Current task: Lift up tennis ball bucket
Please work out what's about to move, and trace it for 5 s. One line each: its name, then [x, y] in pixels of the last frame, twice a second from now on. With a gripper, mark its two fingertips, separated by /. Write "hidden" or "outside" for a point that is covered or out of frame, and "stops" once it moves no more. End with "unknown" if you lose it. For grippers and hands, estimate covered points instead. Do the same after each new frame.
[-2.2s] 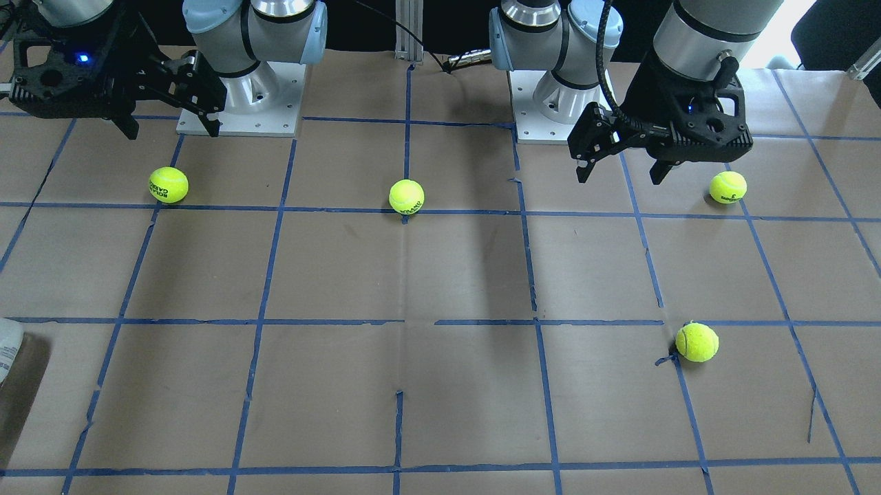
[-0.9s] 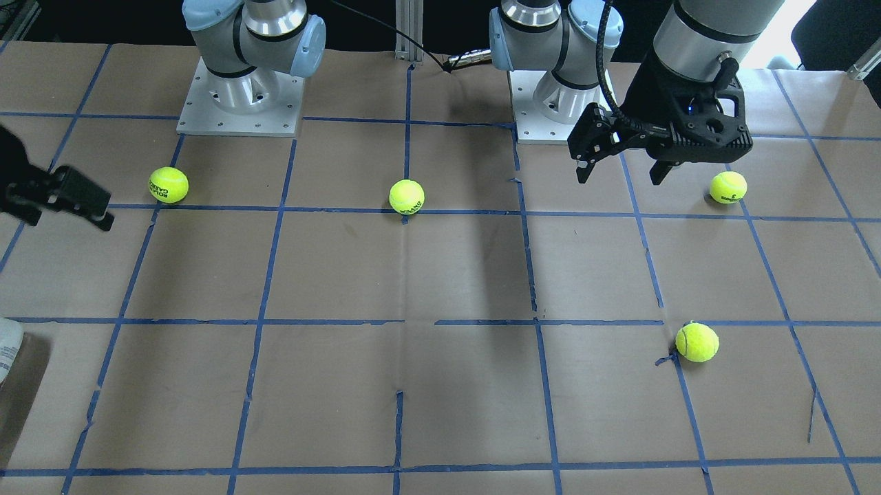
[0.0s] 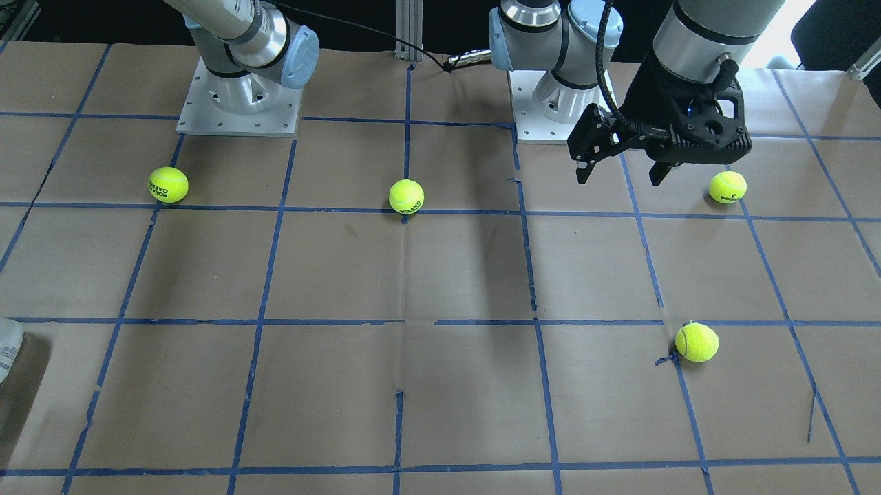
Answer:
white tennis ball can: [4, 349] [4, 349] [4, 349] [4, 349] [4, 350] [4, 350] [49, 361] [115, 377] [187, 391] [346, 359] [438, 333]
robot's right gripper: outside outside outside outside outside outside outside [11, 403]/outside [197, 401]/[170, 423] [409, 353]/[399, 376] [478, 307]/[478, 330]

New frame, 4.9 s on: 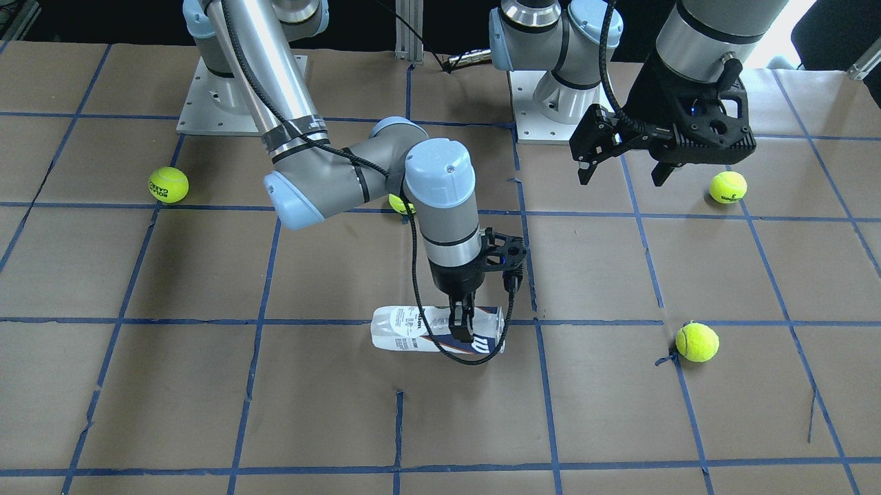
white tennis ball can: [438, 330] [440, 340] [442, 350] [441, 361] [440, 363] [440, 361] [440, 359] [440, 359] [445, 356] [449, 354] [466, 353]
robot's left gripper: [651, 182]/[584, 180] [652, 182]/[585, 180] [654, 182]/[586, 180] [655, 188]/[588, 185] [668, 239]/[608, 238] [614, 314]/[566, 307] [561, 365]/[523, 358] [523, 367]/[492, 360] [503, 357]/[477, 351] [489, 351]/[477, 349] [486, 337]/[484, 337]
robot's right gripper: [467, 315]/[465, 339] [489, 292]/[490, 320] [441, 305]/[425, 350] [313, 276]/[266, 325] [226, 185]/[160, 225] [193, 141]/[120, 163] [181, 130]/[106, 142] [183, 131]/[110, 137] [197, 134]/[125, 142] stops

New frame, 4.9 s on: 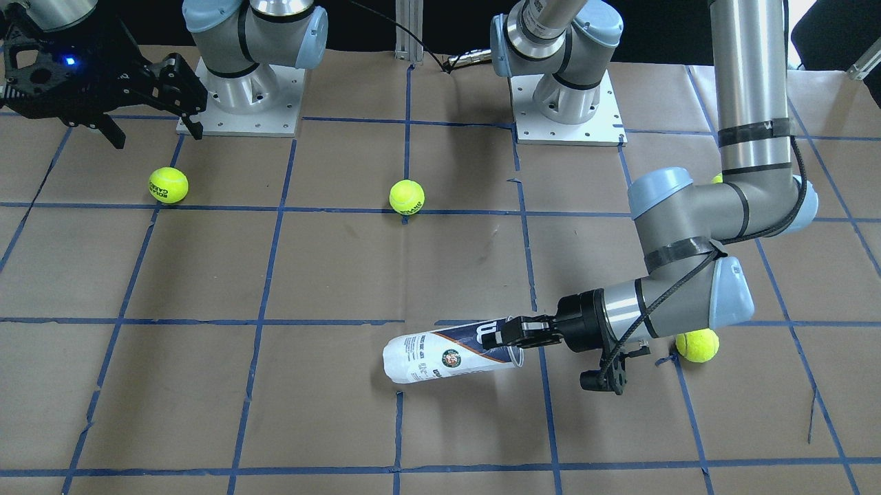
white tennis ball can: [453, 352] [503, 356] [554, 360] [602, 365] [609, 372] [602, 370] [593, 367] [577, 367] [560, 367] [546, 368] [545, 373]
robot's left gripper: [485, 343]/[482, 342] [506, 323]/[503, 323] [553, 313]/[549, 313] [588, 336]/[584, 336] [597, 349]/[593, 348] [598, 360]/[594, 359] [592, 351]/[588, 350] [592, 346]/[588, 345] [576, 345]/[573, 344] [534, 349]/[531, 348] [545, 358]/[515, 350]
robot's right gripper: [197, 135]/[126, 142] [214, 136]/[142, 136] [259, 153]/[185, 156] [265, 162]/[191, 167] [267, 169]/[193, 174] [266, 169]/[193, 174] [255, 169]/[182, 171] stops

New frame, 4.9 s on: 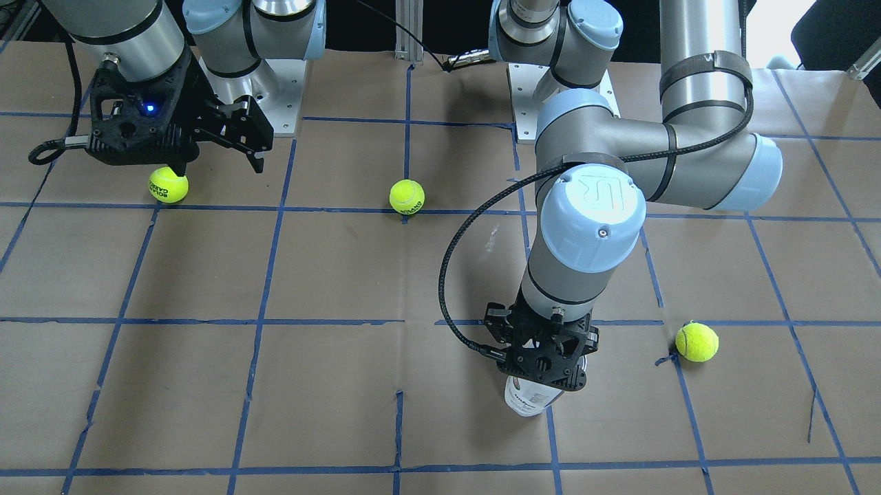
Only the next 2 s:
robot's left gripper: [536, 356]/[521, 352] [573, 347]/[511, 332] [617, 259]/[545, 247] [648, 201]/[576, 195] [650, 202]/[581, 199]

